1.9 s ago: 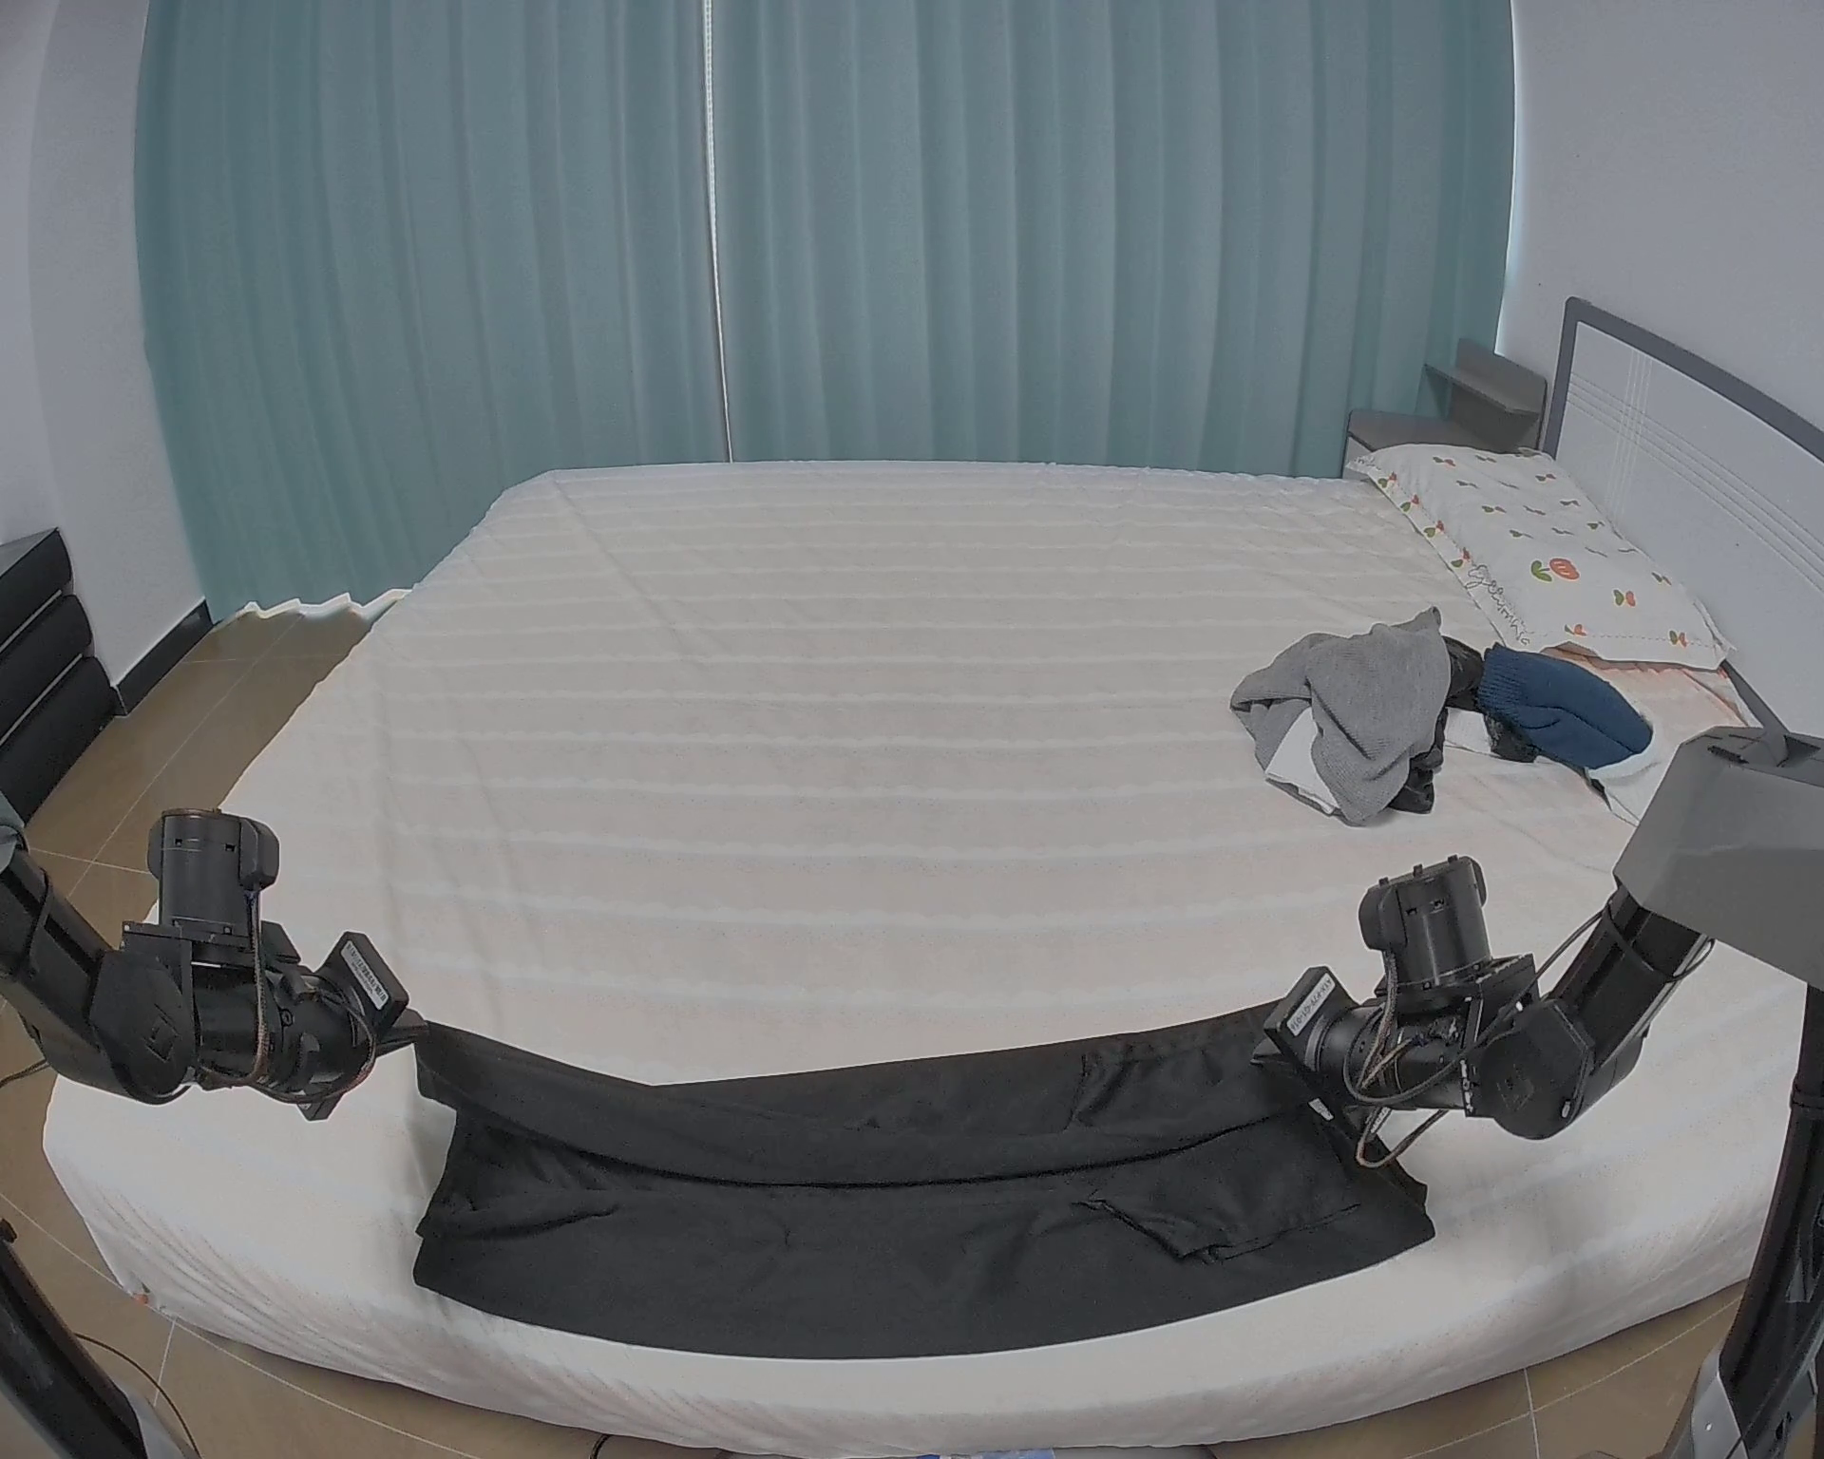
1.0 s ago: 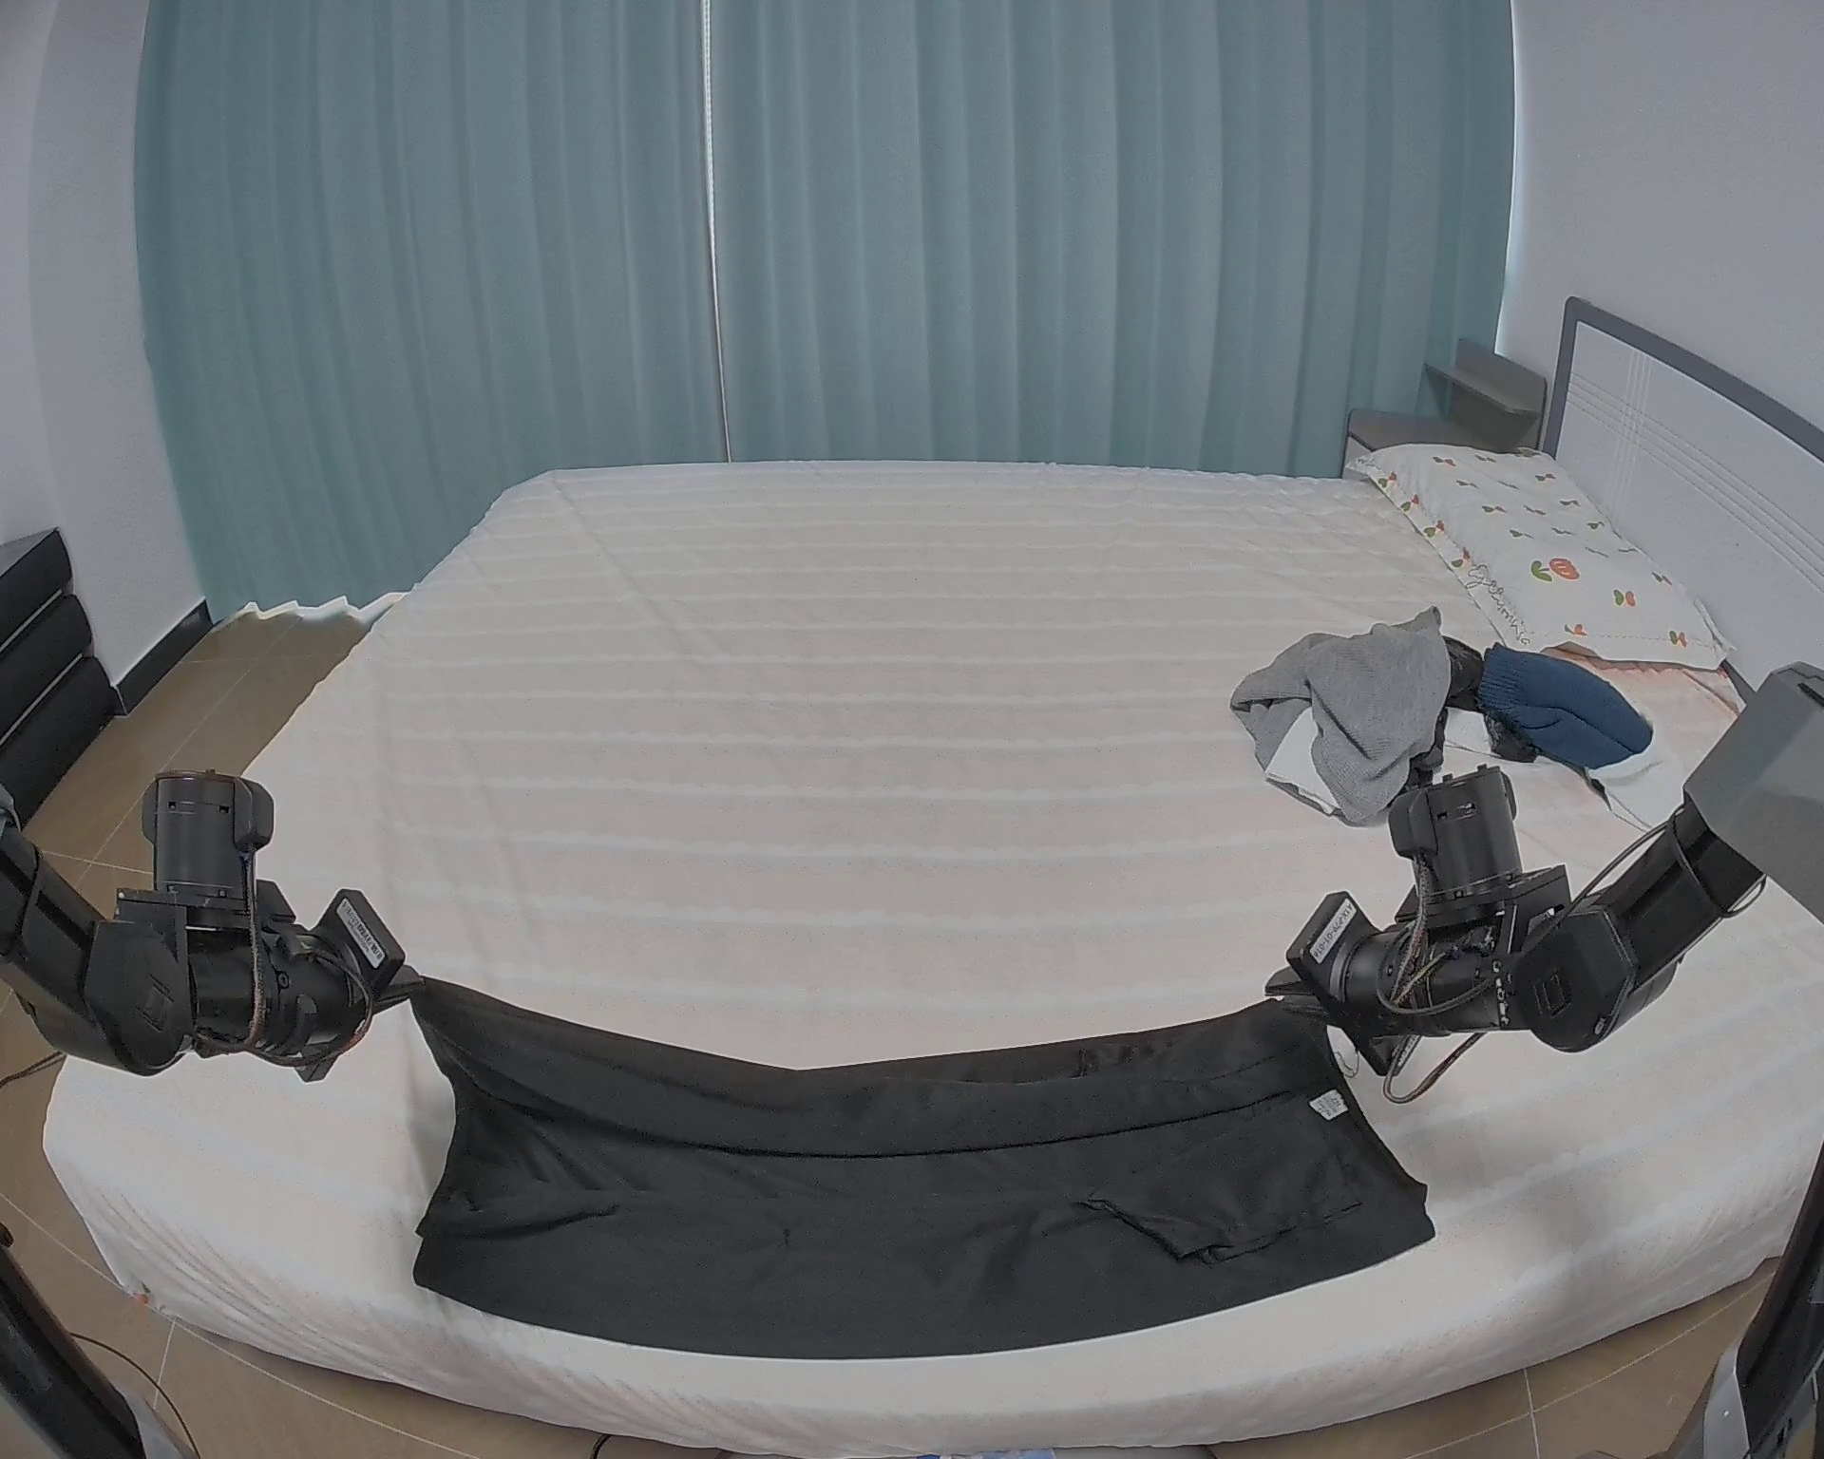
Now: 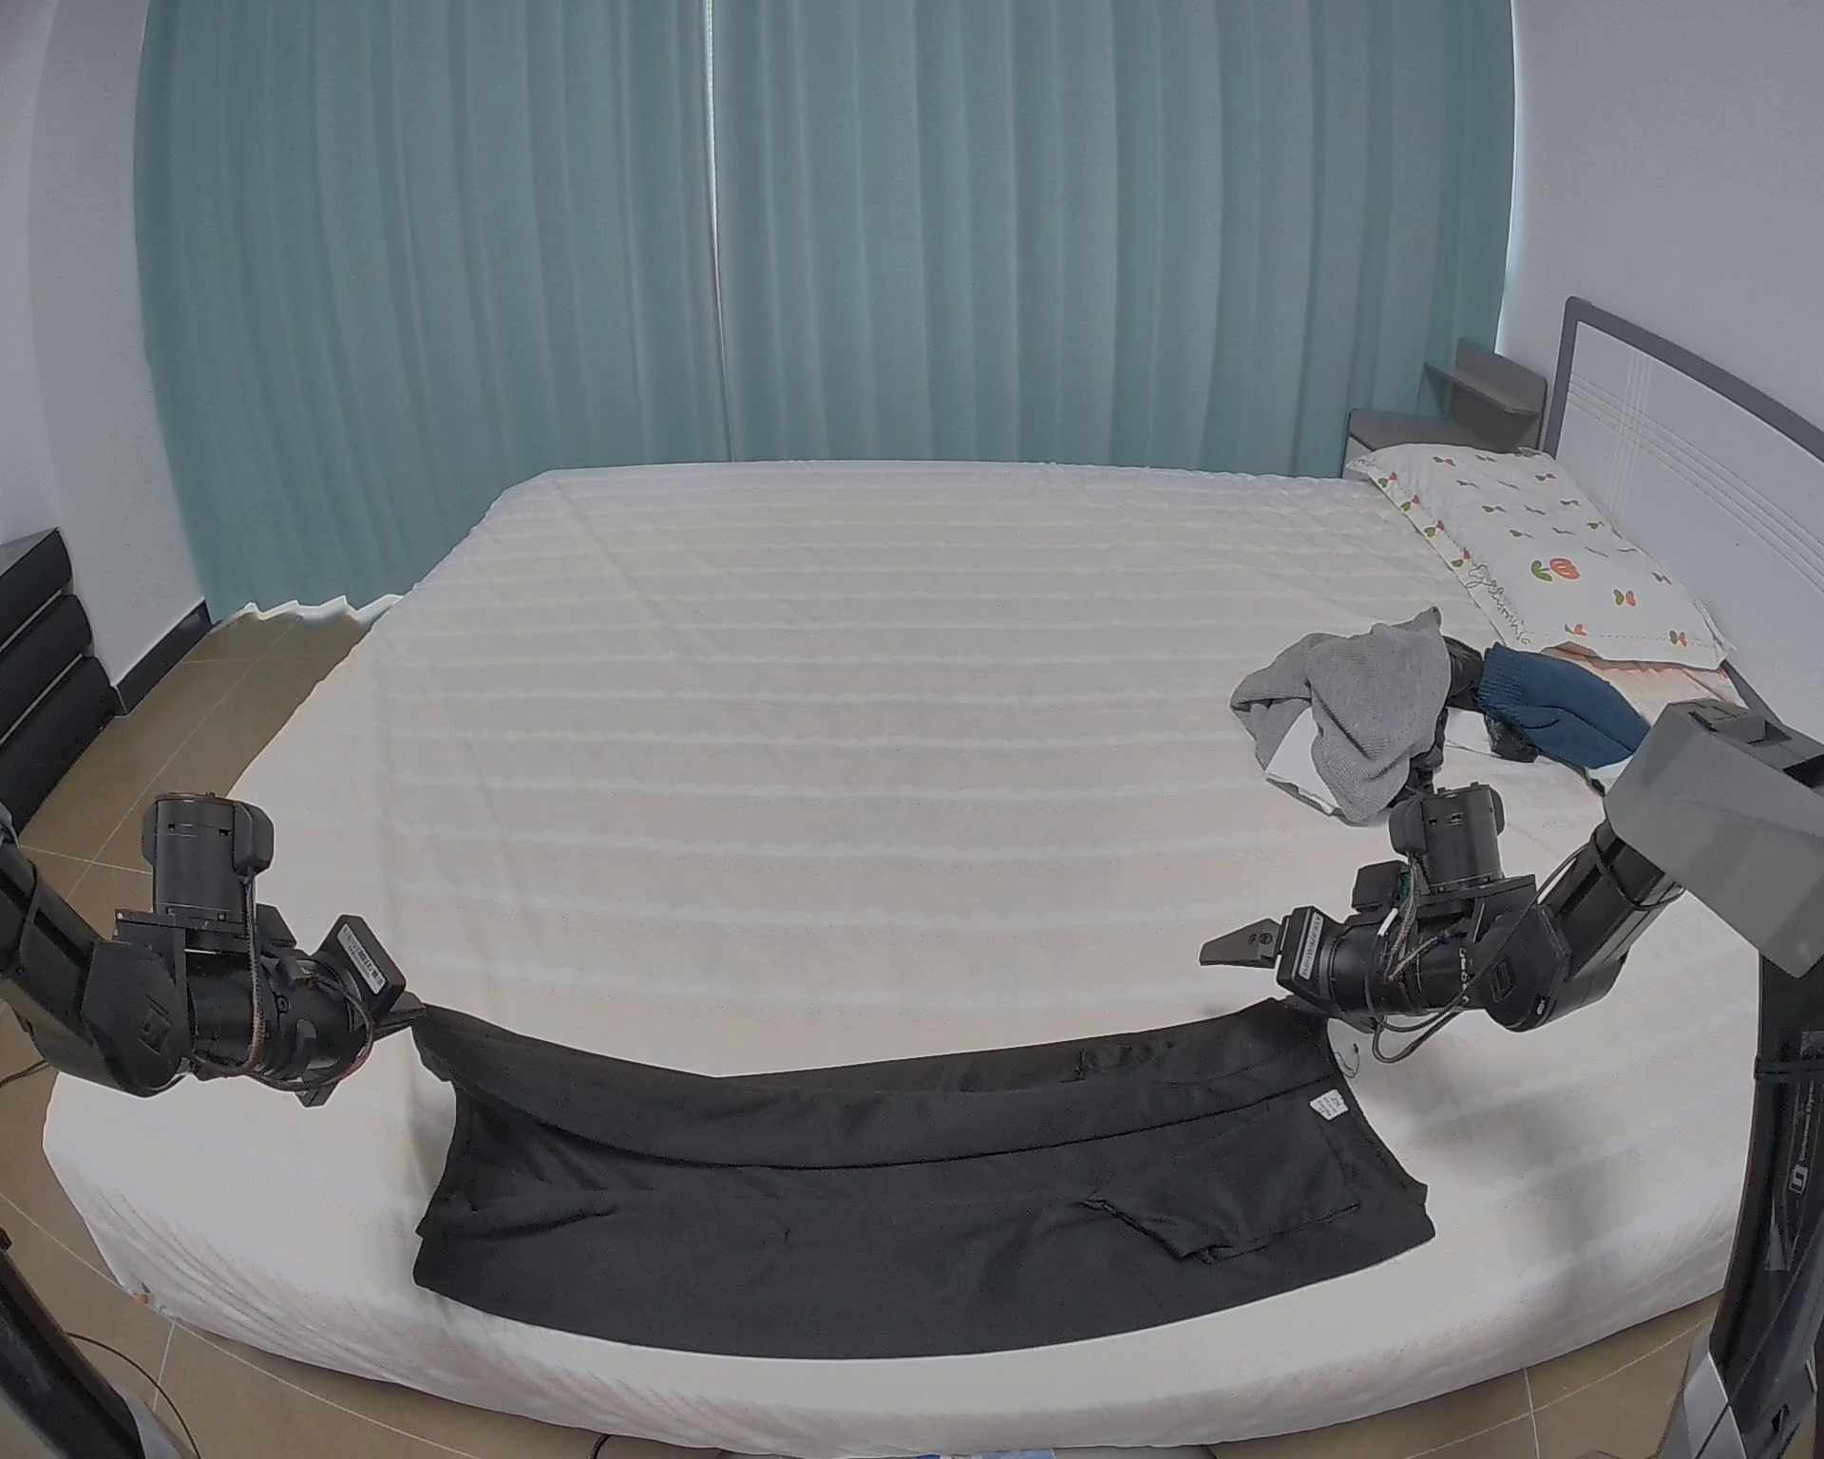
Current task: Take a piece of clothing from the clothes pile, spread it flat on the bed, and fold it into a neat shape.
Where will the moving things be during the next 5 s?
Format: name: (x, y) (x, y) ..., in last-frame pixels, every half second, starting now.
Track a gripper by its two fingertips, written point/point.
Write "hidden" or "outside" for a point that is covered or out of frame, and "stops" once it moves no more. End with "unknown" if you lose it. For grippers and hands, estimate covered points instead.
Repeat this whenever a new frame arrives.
black garment: (912, 1188) (912, 1188) (912, 1165) (901, 1109) (912, 1180) (923, 1191) stops
robot's left gripper: (415, 1015)/(419, 1010) (416, 1018)/(420, 1013) (414, 976)/(418, 970) (404, 924)/(408, 919) (410, 1071)/(415, 1067) (439, 1138)/(447, 1133) (397, 1179)/(491, 1114) (418, 1203)/(509, 1125) (522, 1244)/(621, 1164) (509, 1198)/(592, 1107) (448, 1178)/(523, 1086)
robot's right gripper: (1210, 943)/(1290, 988) (1270, 984)/(1274, 986) (1315, 907)/(1319, 910) (1334, 835)/(1337, 838) (1358, 980)/(1362, 982) (1337, 1057)/(1341, 1059) (1311, 1021)/(1383, 1068) (1343, 957)/(1394, 1040) (1335, 981)/(1383, 1065) (1309, 1013)/(1362, 1094) (1310, 1013)/(1363, 1094)

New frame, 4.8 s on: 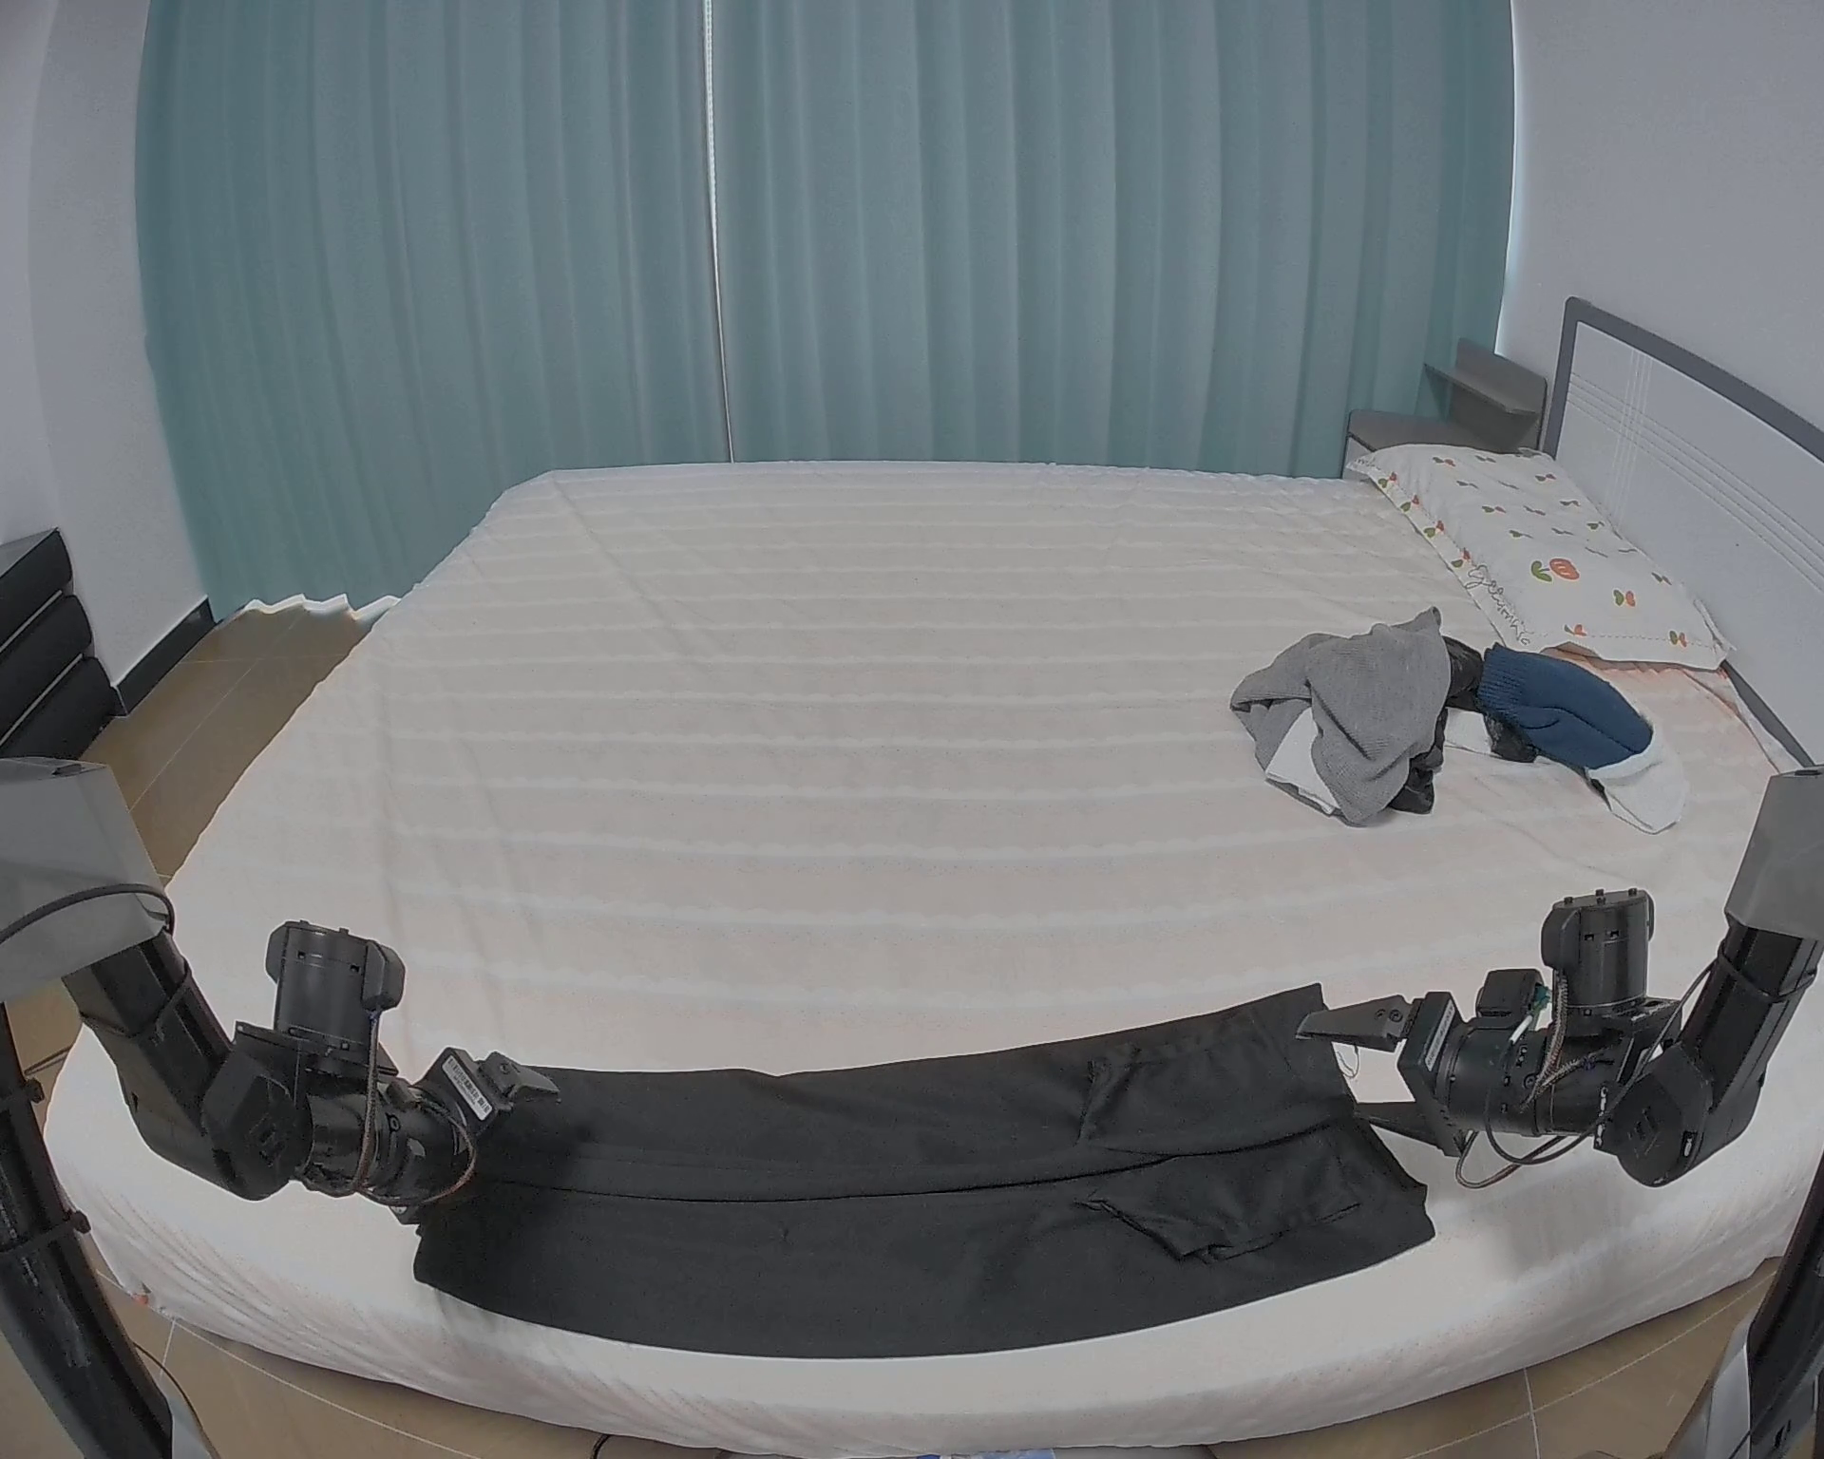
robot's left gripper: (466, 1185)/(544, 1094) (415, 1152)/(483, 1054) (436, 1130)/(506, 1034) (453, 1138)/(494, 1094) (453, 1136)/(458, 1131) (441, 1181)/(446, 1178) (425, 1216)/(469, 1192) (380, 1200)/(472, 1141) (402, 1169)/(500, 1132) (432, 1157)/(534, 1129) (439, 1145)/(544, 1120)

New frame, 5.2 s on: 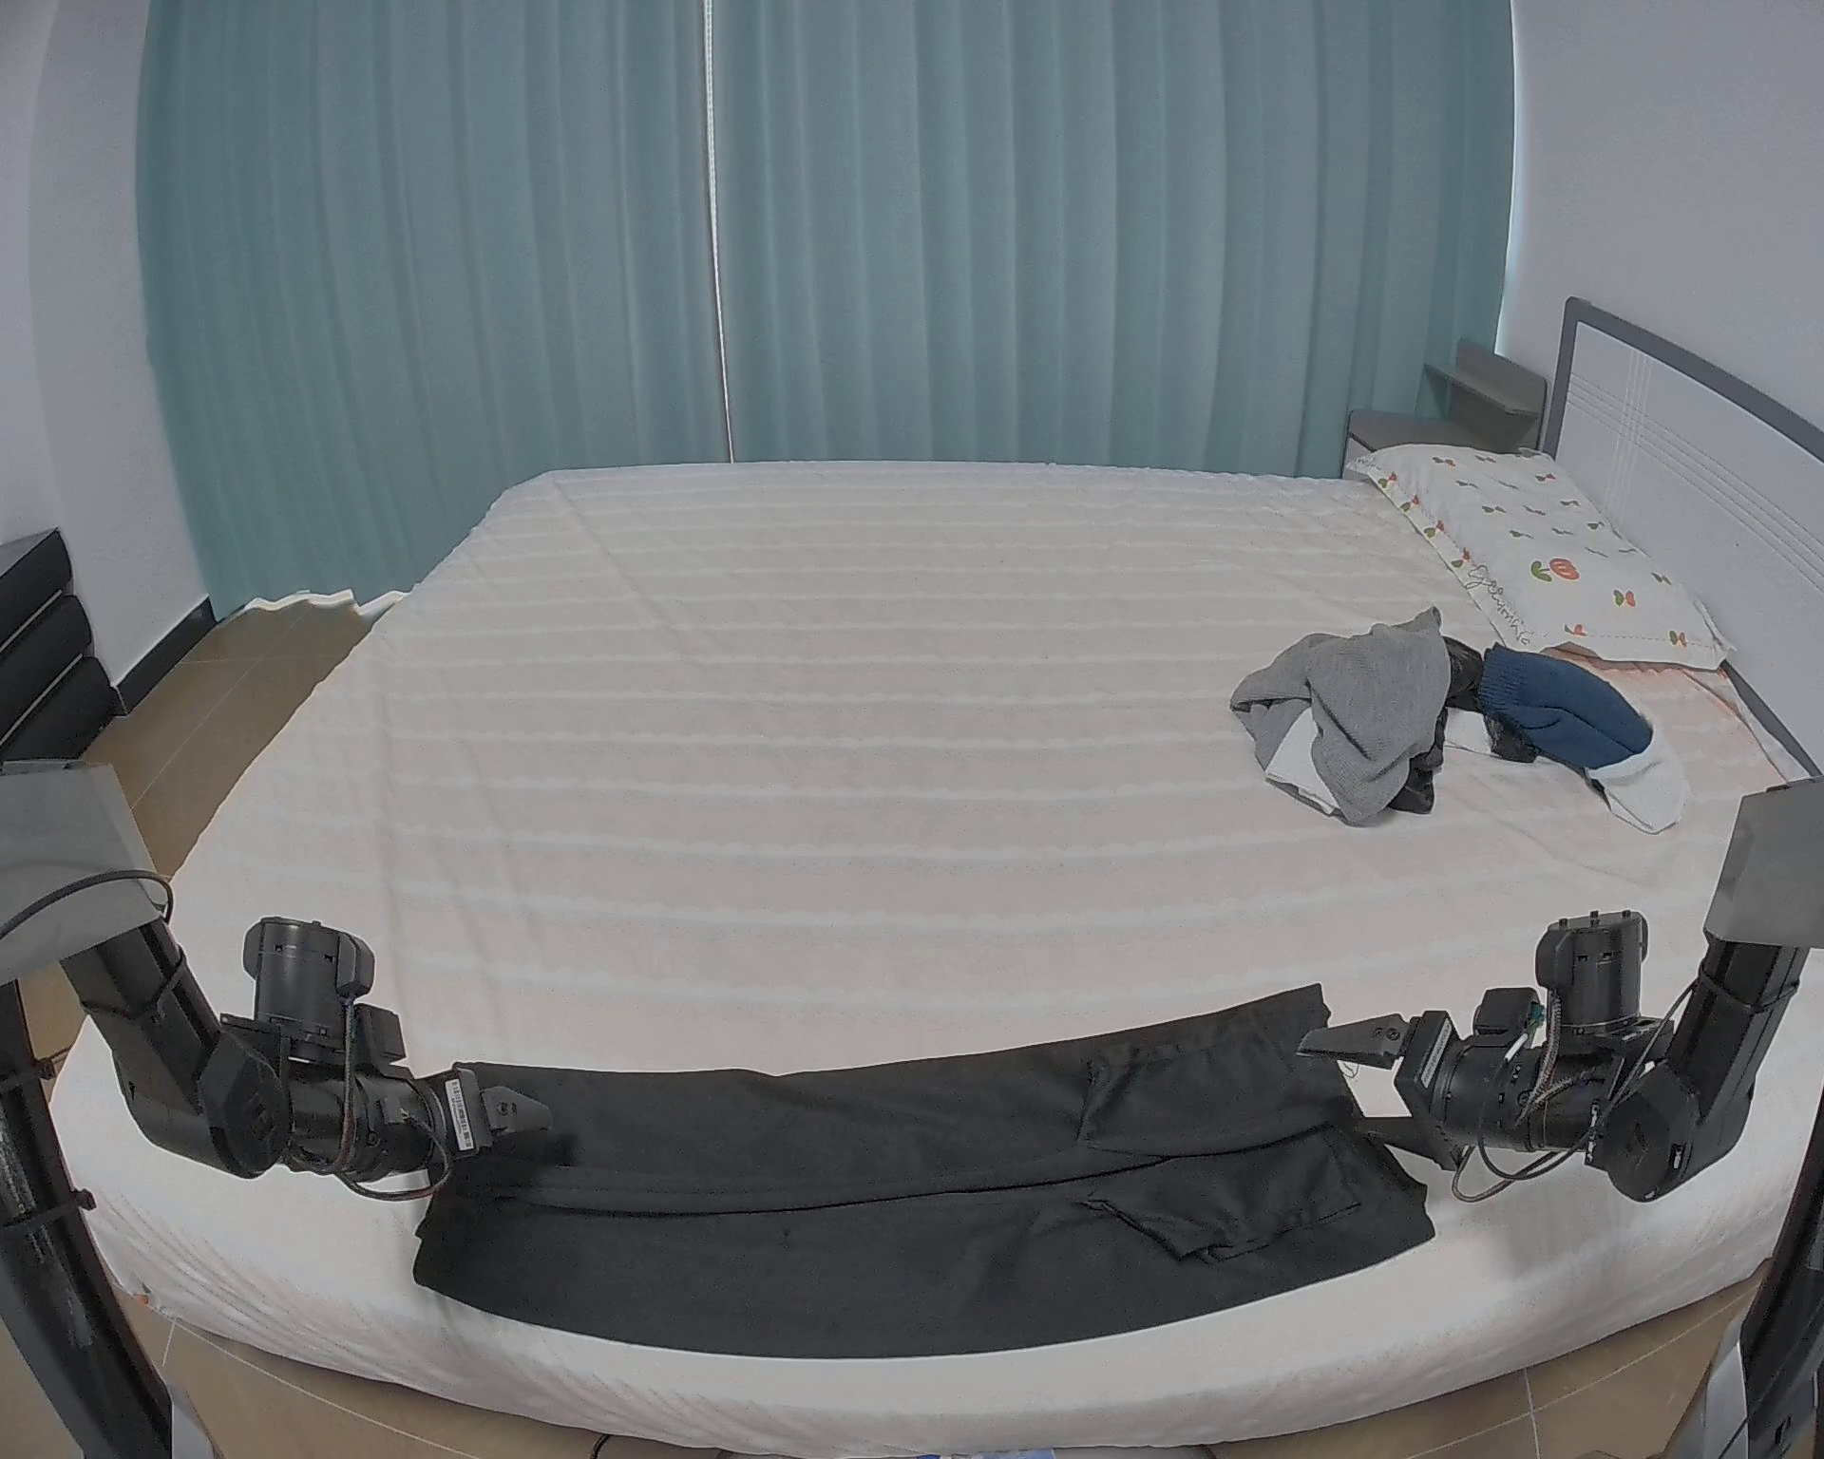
black garment: (923, 1191) (923, 1191) (923, 1191) (926, 1189) (951, 1164) (957, 1157) (961, 1132) (963, 1115) (939, 1114) (900, 1112) (847, 1109)
robot's left gripper: (444, 1147)/(548, 1123) (450, 1173)/(557, 1164) (493, 1172)/(501, 1172) (490, 1152)/(498, 1152) (493, 1125)/(501, 1123) (507, 1118)/(516, 1116) (513, 1121)/(521, 1119) (531, 1098)/(539, 1094) (537, 1053)/(545, 1049) (594, 1006)/(603, 1001) (702, 965)/(713, 960)

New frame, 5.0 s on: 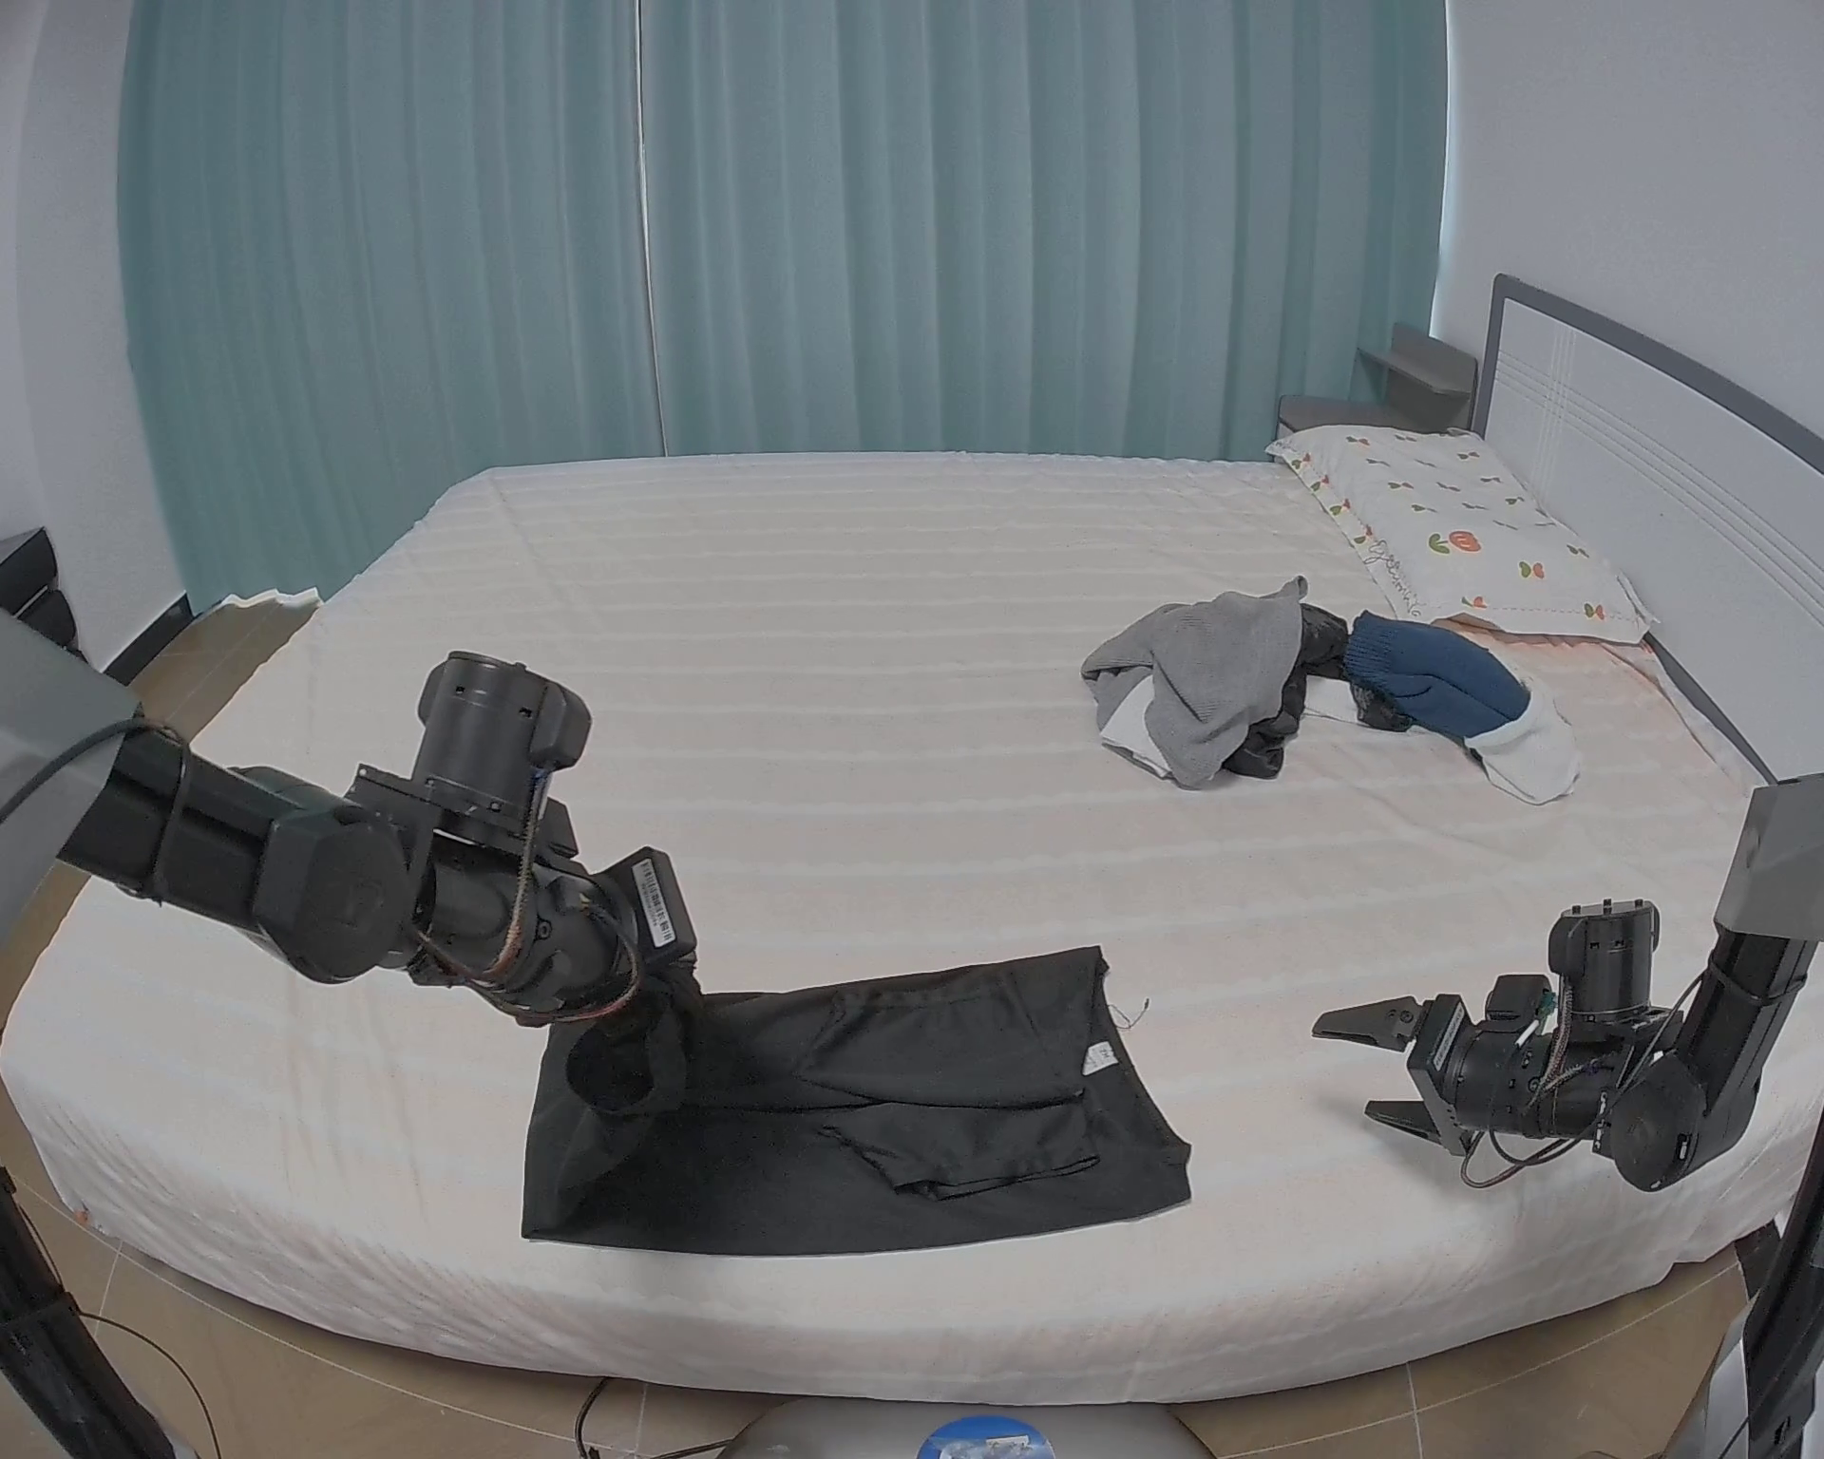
black garment: (852, 1109) (775, 1109) (775, 1125) (778, 1124) (785, 1123) (889, 1126) (1011, 1130) (1080, 1135) stops
robot's left gripper: (692, 963)/(702, 959) (797, 969)/(808, 964) (854, 1008)/(929, 979) (796, 1020)/(935, 953) (661, 1078)/(767, 978) (597, 1113)/(677, 1002) (597, 1126)/(674, 1019) stops
robot's right gripper: (1324, 1012)/(1374, 1093) (1322, 1014)/(1371, 1095) (1320, 1015)/(1370, 1095) (1320, 1018)/(1370, 1098) (1311, 1015)/(1364, 1093) (1167, 1032)/(1247, 1095) (1141, 1027)/(1224, 1101) (1185, 1043)/(1276, 1098) (1198, 1082)/(1290, 1121) (1282, 1133)/(1288, 1134) (1330, 1170)/(1336, 1169)

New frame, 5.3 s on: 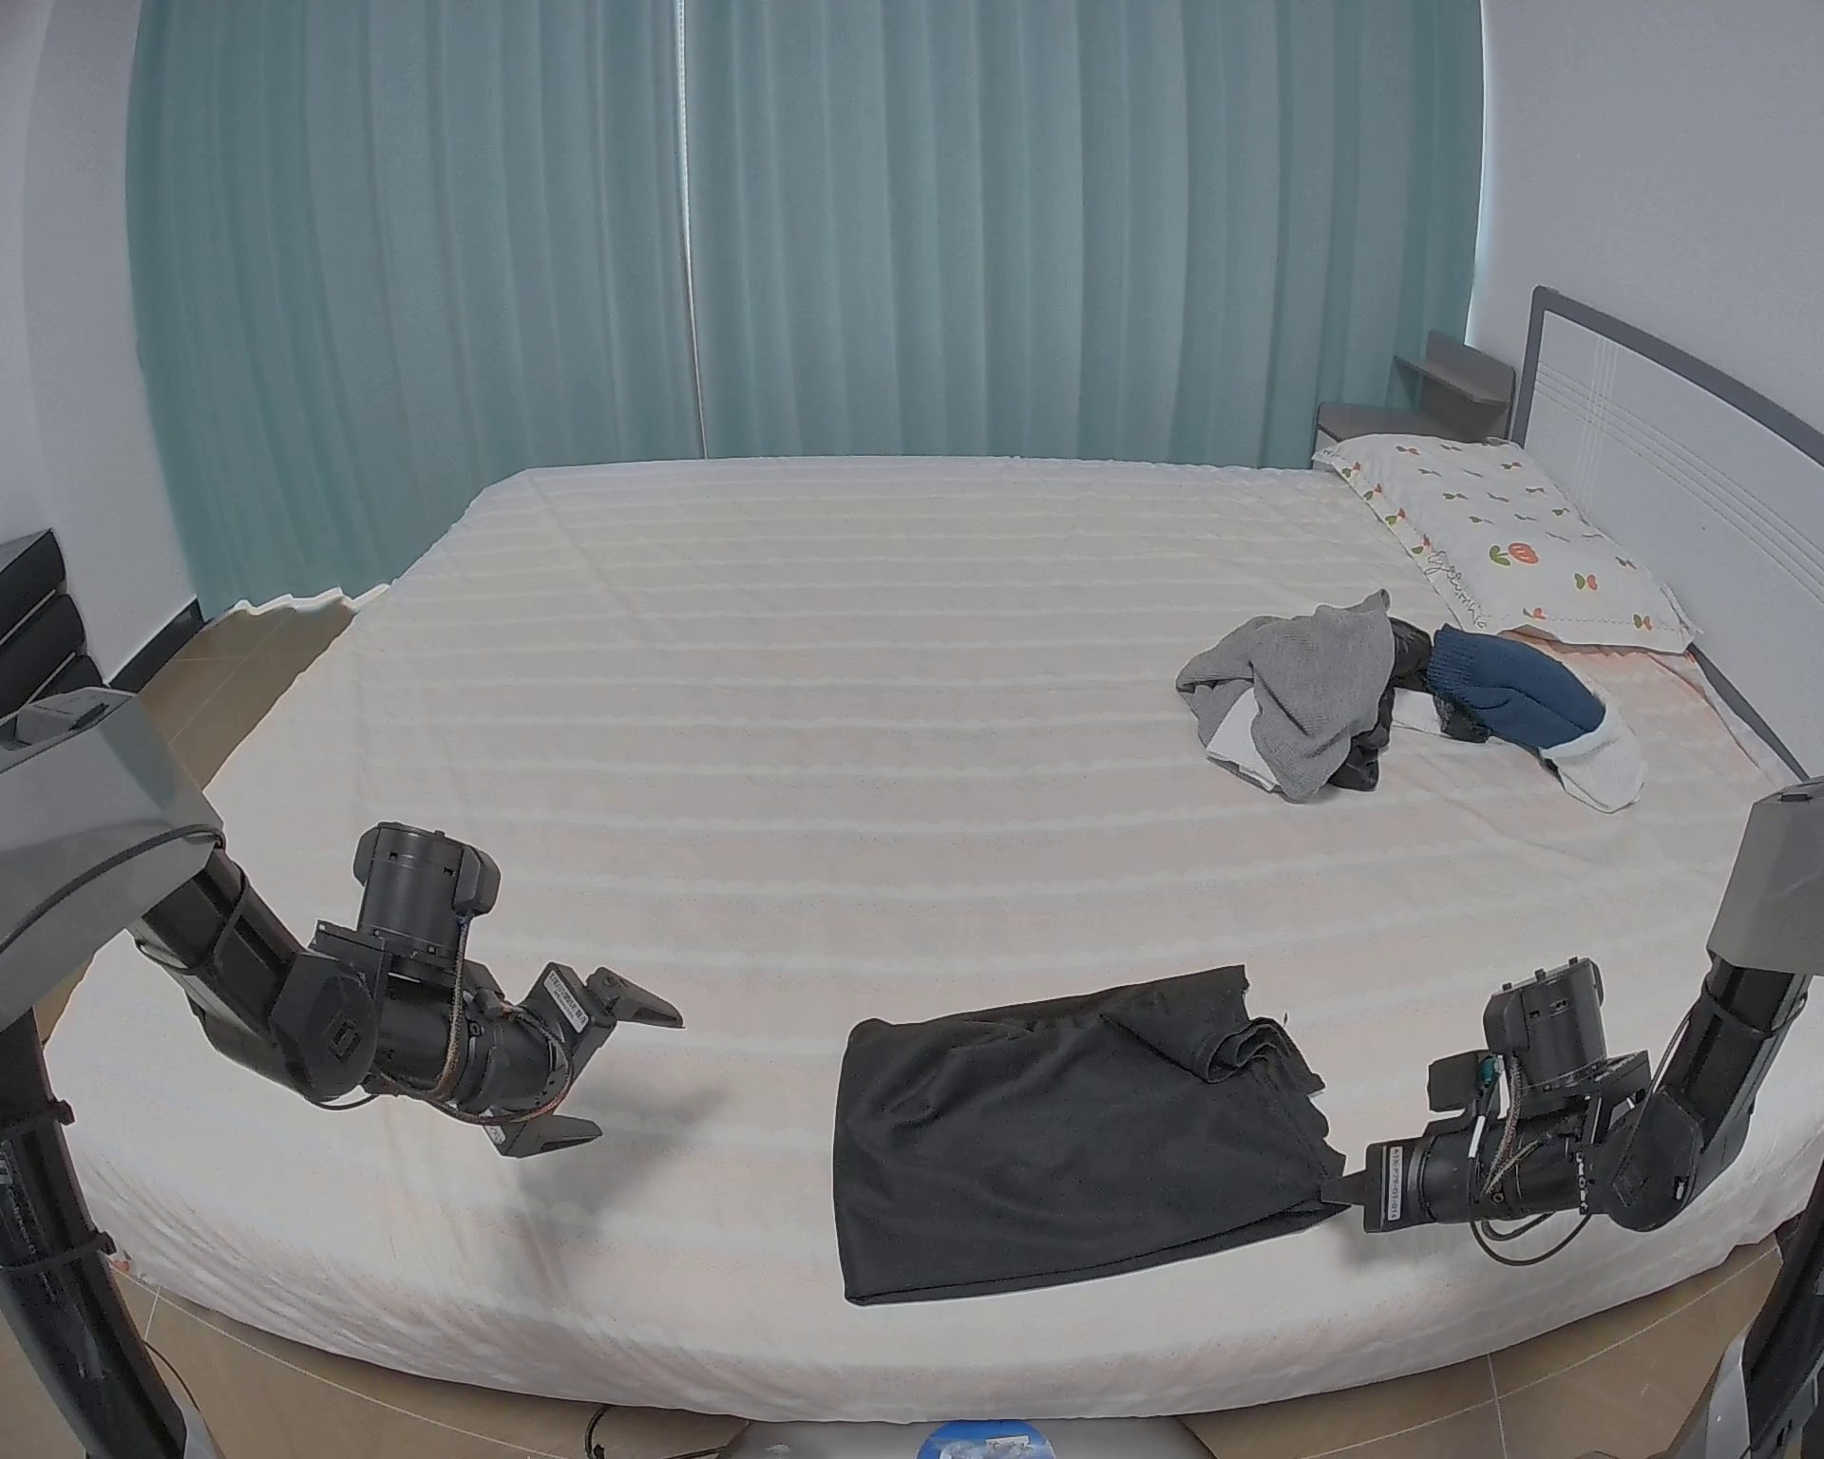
robot's left gripper: (599, 1129)/(677, 1023) (599, 1129)/(677, 1023) (599, 1131)/(677, 1025) (599, 1132)/(677, 1026) (599, 1132)/(677, 1026) (599, 1133)/(677, 1027) (602, 1121)/(680, 1014) (671, 1034)/(758, 934) (797, 1028)/(899, 949) (847, 1036)/(894, 1006) (850, 1024)/(856, 1020)
robot's right gripper: (1321, 1174)/(1349, 1171) (1254, 1035)/(1353, 1054) (1103, 995)/(1197, 1050) (1091, 999)/(1182, 1052) (1154, 894)/(1238, 949) (1164, 921)/(1248, 965) (1228, 959)/(1233, 961) (1241, 952)/(1245, 954) stops

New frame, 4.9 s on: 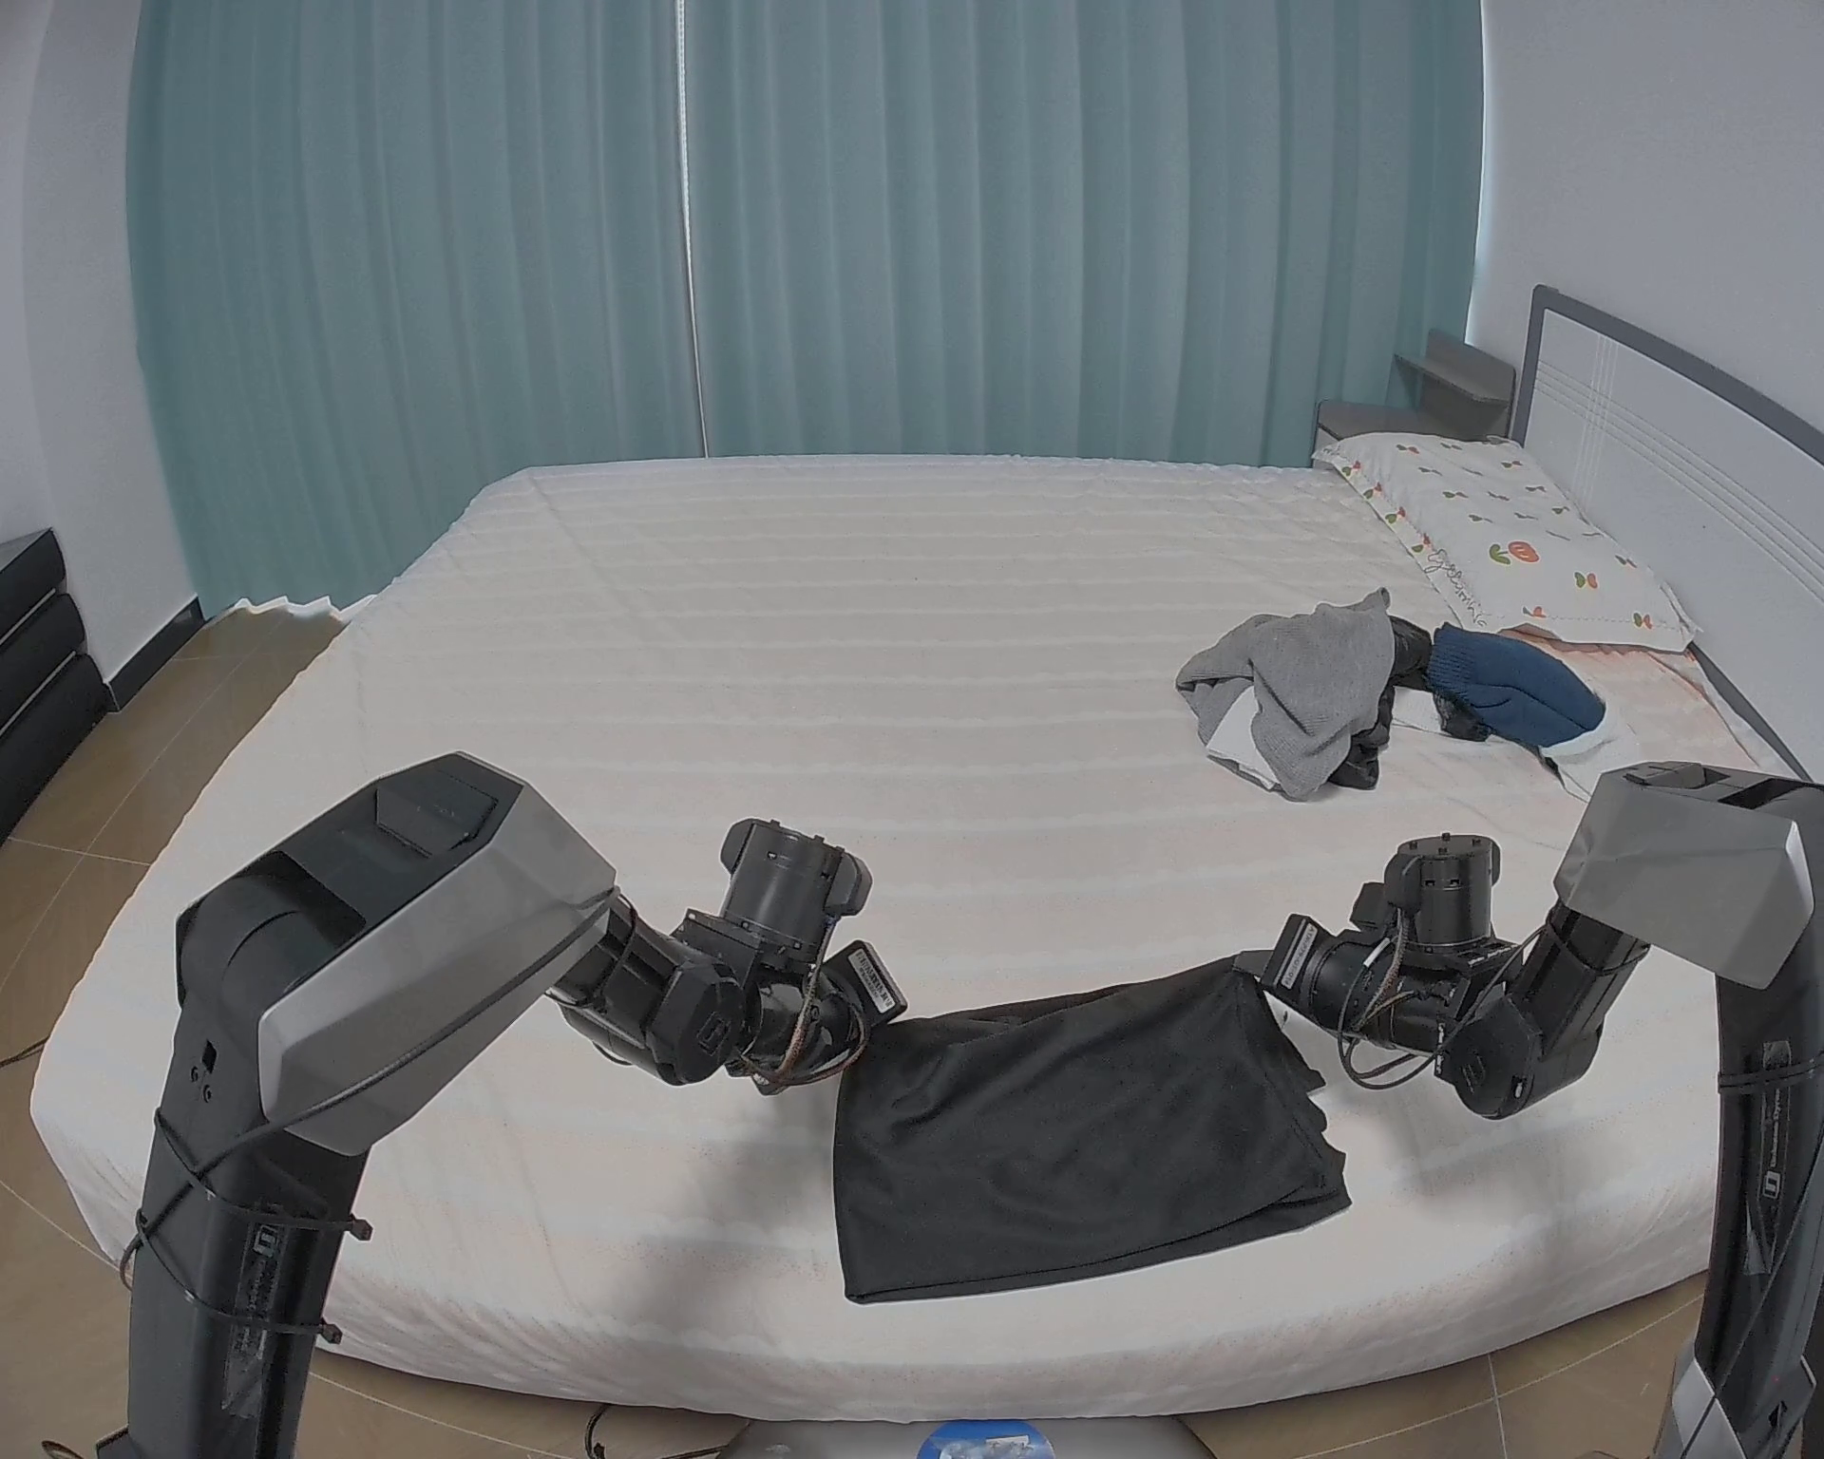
black garment: (1083, 1134) (1083, 1131) (1083, 1131) (1083, 1131) (1080, 1118) (1076, 1099) stops
robot's left gripper: (855, 1024)/(861, 1020) (835, 1019)/(841, 1015) (833, 1020)/(841, 1014) (786, 1052)/(886, 972) (764, 1071)/(867, 983) (760, 1106)/(864, 1016) (750, 1091)/(851, 998) stops
robot's right gripper: (1247, 946)/(1251, 949) (1259, 945)/(1263, 948) (1256, 948)/(1259, 951) (1231, 926)/(1293, 981) (1251, 983)/(1320, 1042) (1271, 1066)/(1347, 1104) (1279, 1094)/(1315, 1105) (1333, 1121)/(1338, 1121) (1332, 1126)/(1349, 1128) (1282, 981)/(1357, 1017) (1203, 888)/(1280, 943)

